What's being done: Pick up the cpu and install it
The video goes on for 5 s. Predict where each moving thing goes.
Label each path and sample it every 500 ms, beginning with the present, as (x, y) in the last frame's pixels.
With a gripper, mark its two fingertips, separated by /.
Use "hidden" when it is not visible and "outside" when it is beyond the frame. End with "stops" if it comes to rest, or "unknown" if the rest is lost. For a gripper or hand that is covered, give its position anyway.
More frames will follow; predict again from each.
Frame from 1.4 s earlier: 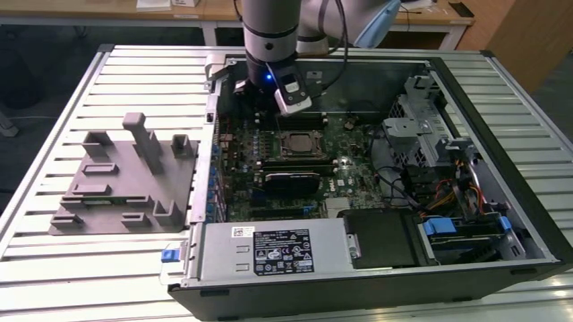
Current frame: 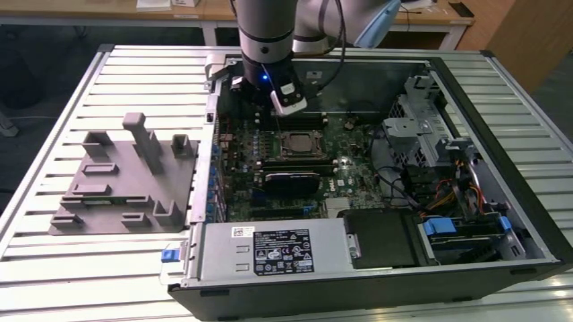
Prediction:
metal CPU socket locking lever: (278, 123) (282, 123) (287, 123) (292, 124) stops
gripper: (268, 117)/(268, 117) (272, 117)/(272, 117) (279, 117)/(279, 117) (286, 117)/(286, 117) (293, 117)/(293, 117) (299, 117)/(299, 117) (301, 117)/(301, 117) (302, 118)/(302, 118) stops

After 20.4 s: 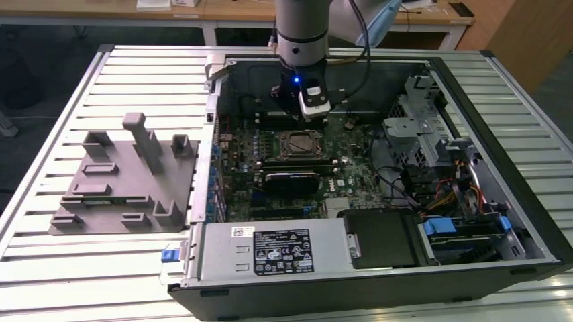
gripper: (302, 129)/(302, 129) (303, 132)/(303, 132) (303, 135)/(303, 135) (304, 138)/(304, 138) (304, 142)/(304, 142) (305, 144)/(305, 144) (304, 146)/(304, 146) (304, 146)/(304, 146) (304, 143)/(304, 143) (305, 139)/(305, 139) (305, 138)/(305, 138)

